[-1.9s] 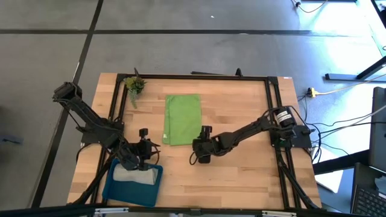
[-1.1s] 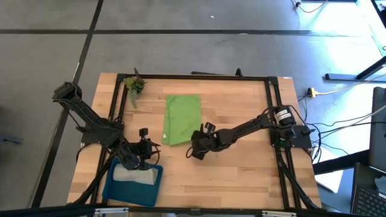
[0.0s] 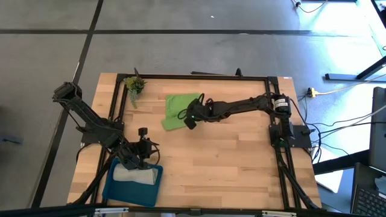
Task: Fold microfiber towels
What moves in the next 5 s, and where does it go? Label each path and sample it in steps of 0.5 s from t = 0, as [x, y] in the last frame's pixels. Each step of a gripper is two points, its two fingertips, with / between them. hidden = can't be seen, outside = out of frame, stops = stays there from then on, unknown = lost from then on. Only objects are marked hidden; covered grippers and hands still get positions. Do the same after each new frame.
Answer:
green microfiber towel: [182, 111] [182, 110] [182, 108] [183, 107] [183, 108] [183, 108] [180, 115] [176, 122] stops
robot's left gripper: [159, 146]/[159, 150] [159, 146]/[159, 150] [159, 146]/[159, 150] [159, 145]/[159, 149] [159, 145]/[159, 149] [159, 145]/[159, 149] [160, 140]/[160, 144] stops
robot's right gripper: [195, 112]/[195, 112] [196, 108]/[196, 107] [197, 106]/[197, 105] [195, 106]/[197, 105] [194, 102]/[199, 98] [197, 113]/[202, 109] [190, 128]/[196, 125] [181, 133]/[186, 127] [187, 140]/[189, 132] [191, 136]/[191, 129] [193, 134]/[194, 128]

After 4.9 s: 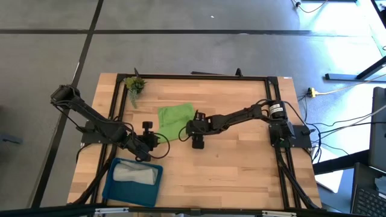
green microfiber towel: [177, 122] [178, 122] [179, 125] [179, 125] [179, 125] [179, 125] [179, 125] [179, 125] [180, 124] [184, 123] [187, 121]
robot's left gripper: [160, 139]/[160, 143] [160, 139]/[160, 143] [160, 139]/[160, 143] [160, 140]/[159, 144] [160, 140]/[160, 144] [166, 138]/[165, 143] [164, 136]/[164, 141] [163, 137]/[163, 140] [162, 137]/[162, 137] [166, 129]/[166, 129] [171, 121]/[171, 121]
robot's right gripper: [193, 134]/[194, 127] [193, 133]/[193, 132] [191, 139]/[191, 139] stops

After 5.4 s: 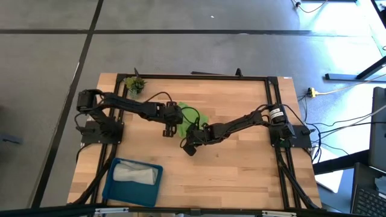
green microfiber towel: [190, 120] [192, 119] [190, 121] [188, 123] [186, 126] [184, 127] [185, 127] [184, 129] [183, 129] stops
robot's left gripper: [178, 121]/[178, 121] [178, 118]/[178, 118] [177, 121]/[177, 121] [176, 127]/[176, 127] [173, 132]/[173, 132] [173, 134]/[173, 134] [173, 134]/[173, 134] [170, 133]/[170, 133] stops
robot's right gripper: [191, 140]/[191, 140] [191, 141]/[191, 141] [188, 144]/[188, 143] [188, 151]/[189, 151] [191, 149]/[191, 149] [192, 141]/[193, 140] [198, 140]/[199, 140] [194, 146]/[194, 145] [190, 141]/[190, 141] [194, 140]/[194, 139] [196, 141]/[197, 141]

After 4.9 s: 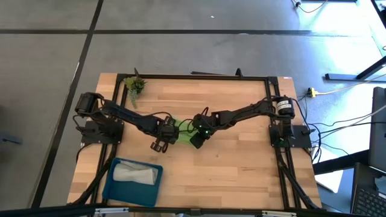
robot's left gripper: [168, 136]/[168, 136] [170, 131]/[170, 131] [167, 139]/[167, 139] [174, 129]/[174, 129] [171, 128]/[171, 128] [167, 132]/[167, 132] [166, 133]/[166, 133] [168, 130]/[168, 130] [170, 126]/[170, 126] [171, 124]/[170, 126] [171, 119]/[171, 122]

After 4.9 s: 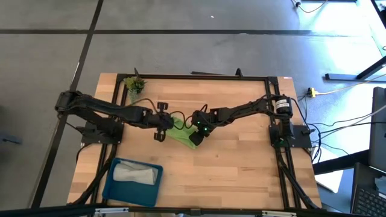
robot's left gripper: [171, 120]/[171, 123] [172, 132]/[172, 135] [173, 129]/[172, 132] [173, 129]/[172, 132] [173, 124]/[173, 127] [169, 126]/[169, 129] [169, 127]/[168, 130] [168, 130]/[168, 133] [168, 133]/[167, 136] [167, 140]/[166, 142] [171, 140]/[170, 142]
robot's right gripper: [194, 141]/[197, 138] [193, 141]/[197, 138] [189, 140]/[193, 137] [192, 131]/[196, 126] [185, 147]/[185, 141] [188, 146]/[189, 140] [192, 145]/[193, 139] [194, 143]/[194, 142] [193, 146]/[193, 146] [191, 150]/[191, 149] [187, 147]/[187, 147]

